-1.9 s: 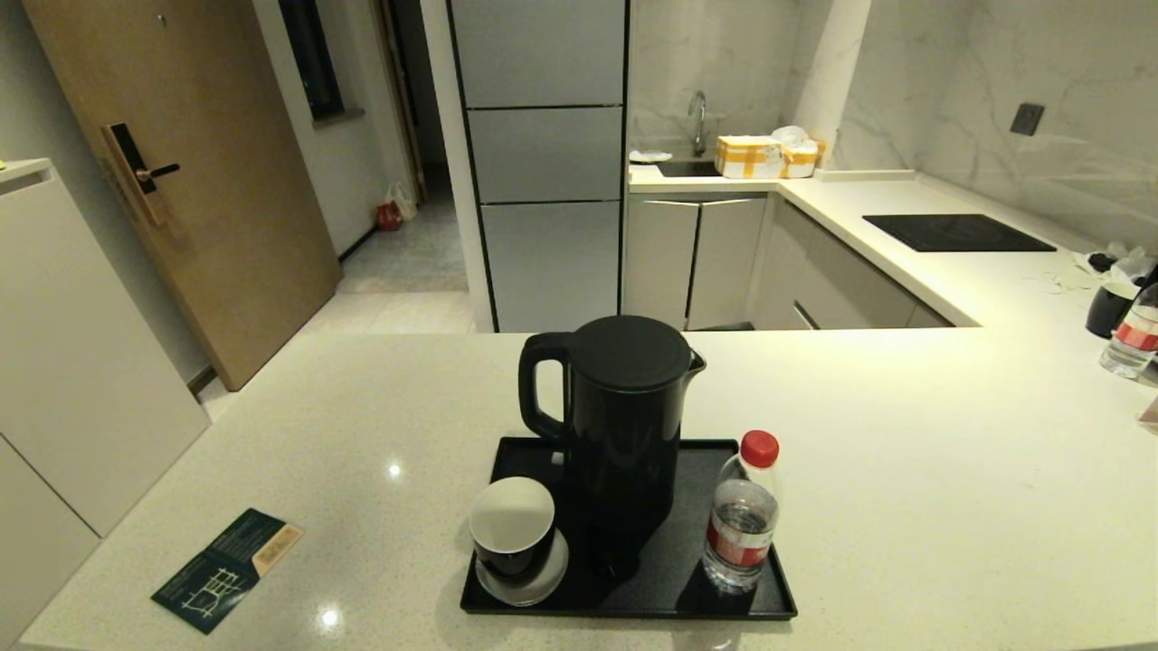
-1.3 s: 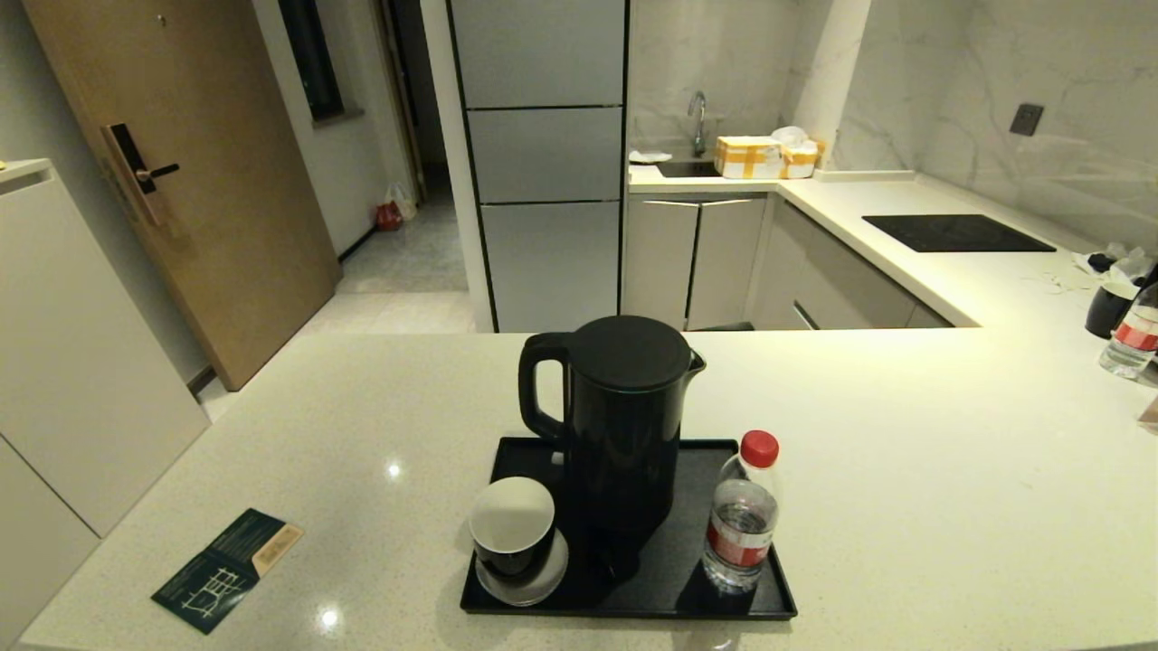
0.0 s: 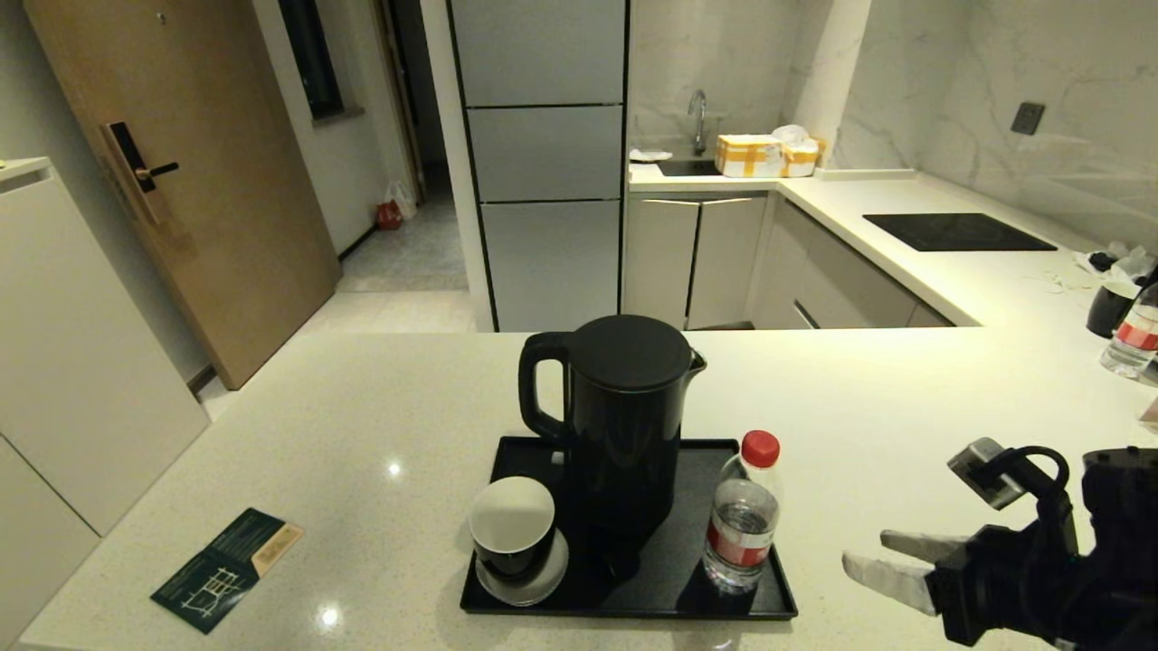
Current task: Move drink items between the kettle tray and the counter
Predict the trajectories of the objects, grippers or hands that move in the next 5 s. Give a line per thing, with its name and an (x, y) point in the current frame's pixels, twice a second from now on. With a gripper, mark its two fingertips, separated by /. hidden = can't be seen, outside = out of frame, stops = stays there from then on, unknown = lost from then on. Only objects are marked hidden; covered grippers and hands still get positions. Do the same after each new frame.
clear water bottle with red cap: (742, 515) (738, 514) (734, 513) (731, 512) (732, 508) (748, 487) (808, 435) (884, 413) (963, 396) (943, 429) (944, 429)
robot's right gripper: (841, 574)/(879, 545) (753, 535)/(802, 495) (749, 540)/(804, 496) (718, 546)/(772, 497) (692, 524)/(745, 480) (704, 514)/(733, 492) (758, 455)/(790, 443) (909, 388)/(951, 390) (925, 394)/(968, 401) (905, 430)/(945, 437) (904, 434)/(946, 441)

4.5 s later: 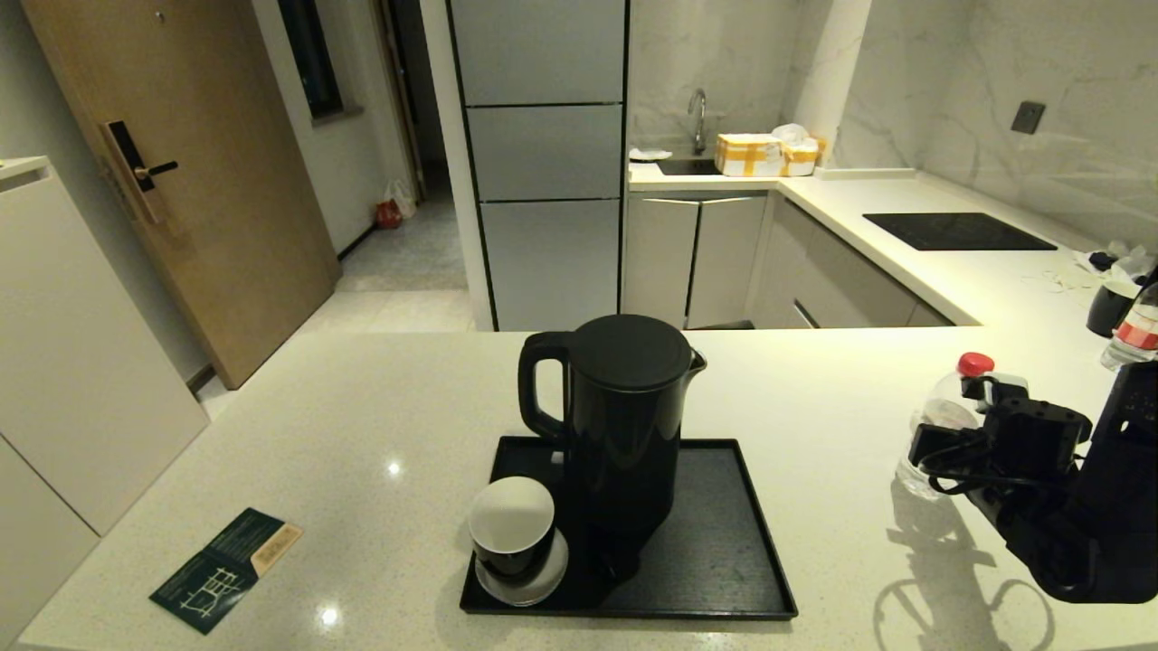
robot's right gripper: (905, 430)/(945, 436) (904, 434)/(945, 440) (894, 431)/(961, 442) (893, 432)/(971, 444) (911, 422)/(1000, 436) (998, 399)/(1066, 408) (970, 496)/(972, 495) (921, 528)/(923, 527) (958, 518)/(960, 517) outside outside

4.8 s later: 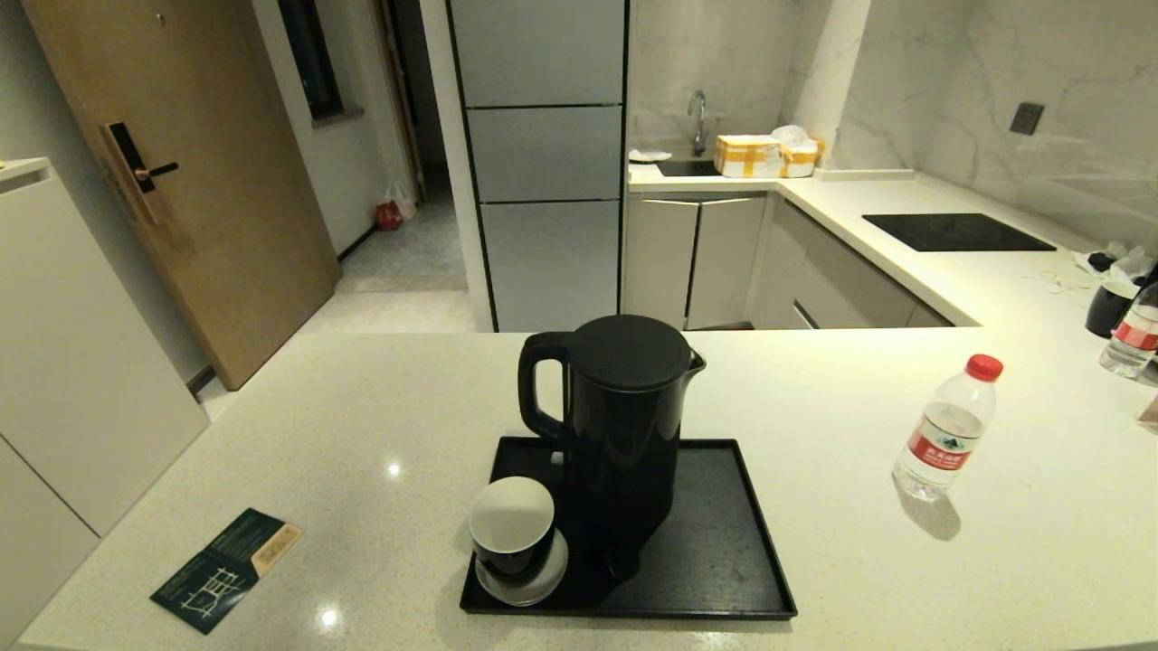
robot's left gripper: outside outside outside outside outside outside (280, 647)/(283, 649) (391, 578)/(394, 580) (410, 555)/(439, 582) (433, 570)/(468, 629) (442, 541)/(472, 613)

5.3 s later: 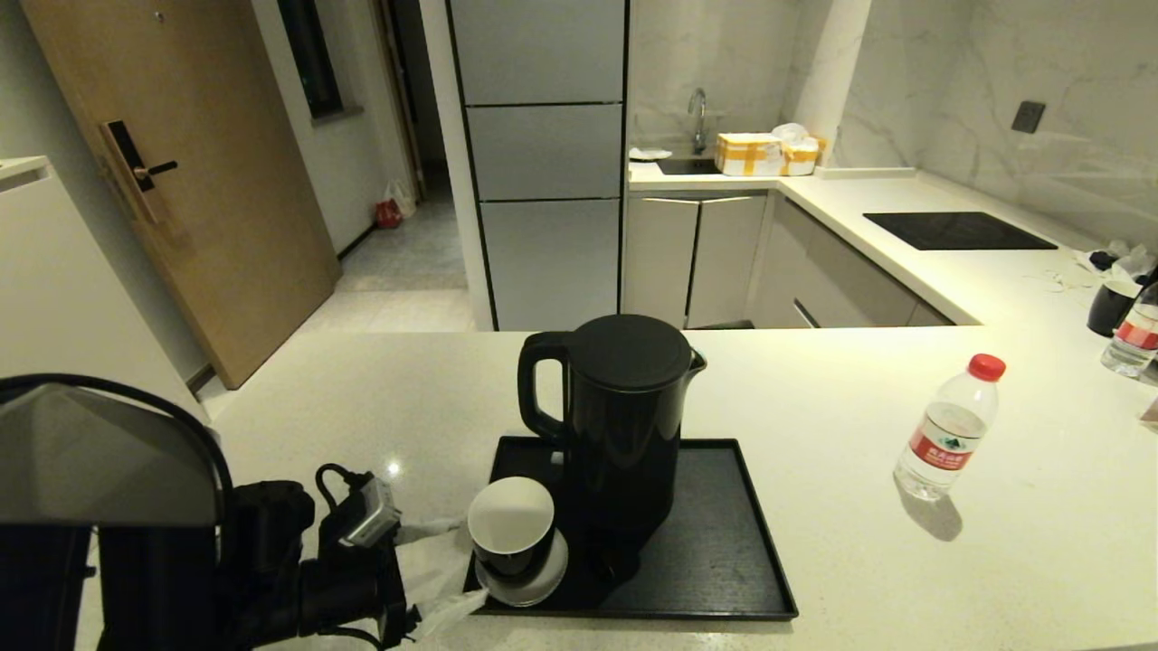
black cup with white interior: (514, 530) (514, 520) (514, 511) (515, 510) (516, 510) (516, 509) (510, 495) (486, 473) (454, 455) (408, 453) (399, 459)
robot's left gripper: (452, 527)/(482, 600) (486, 507)/(517, 583) (493, 494)/(534, 560) (496, 493)/(539, 557) (501, 491)/(546, 553) (504, 493)/(543, 547) (503, 492)/(542, 544) (475, 464)/(522, 505) (429, 442)/(481, 470) (375, 447)/(431, 466) (368, 460)/(424, 478)

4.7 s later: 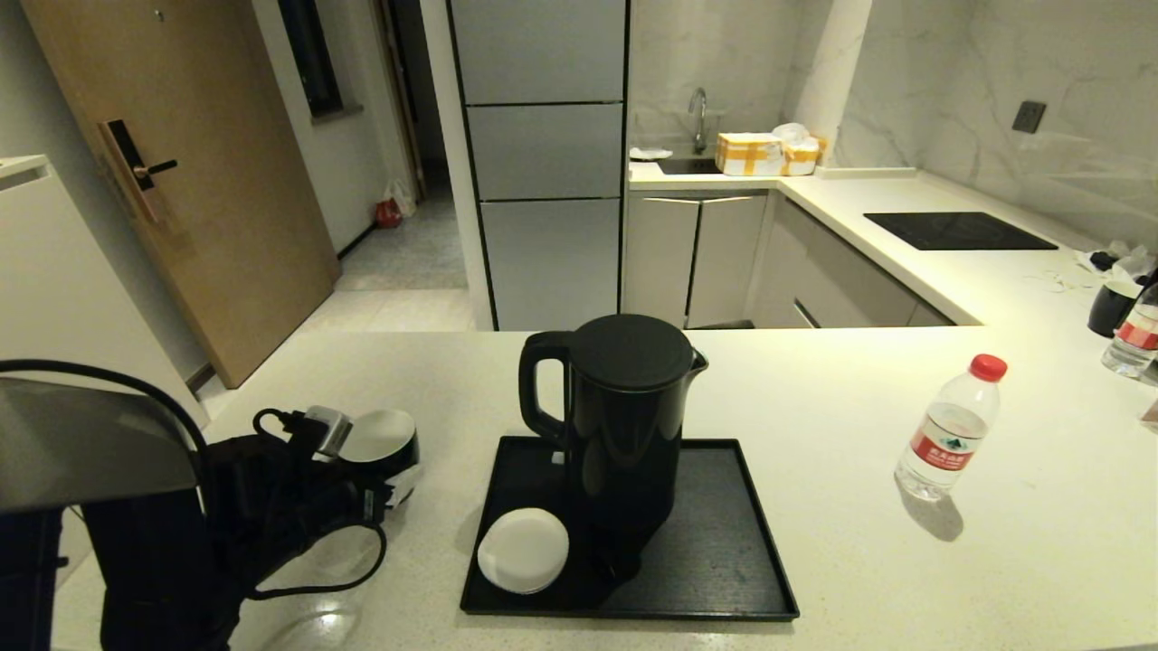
black cup with white interior: (382, 456) (413, 462) (435, 466) (445, 469) stops
robot's left gripper: (362, 454)/(418, 471) (388, 460)/(442, 480) (422, 459)/(474, 482) (424, 466)/(475, 489) (421, 470)/(477, 497) (419, 472)/(478, 500) (412, 480)/(473, 509) (399, 485)/(463, 515) (341, 463)/(392, 476) (214, 330)/(219, 330) outside

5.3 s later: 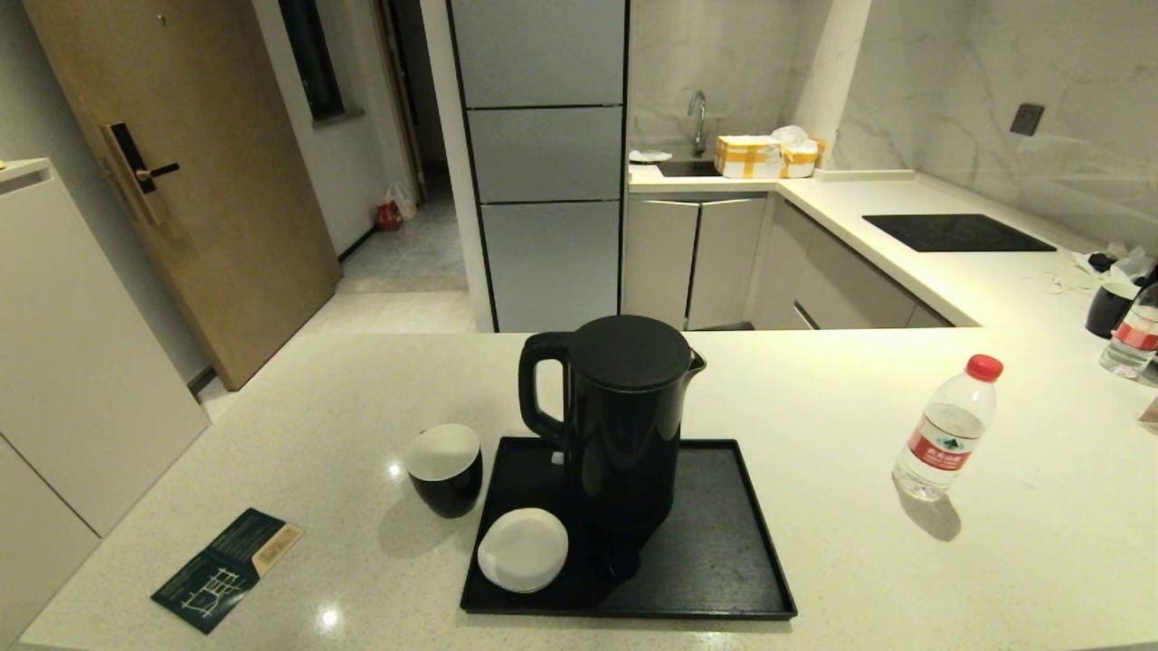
robot's left gripper: outside outside outside outside (110, 583)/(114, 585) (348, 455)/(359, 461) (427, 396)/(475, 416) (447, 353)/(518, 373) (470, 377)/(543, 404) (496, 379)/(568, 405) (492, 377)/(564, 401)

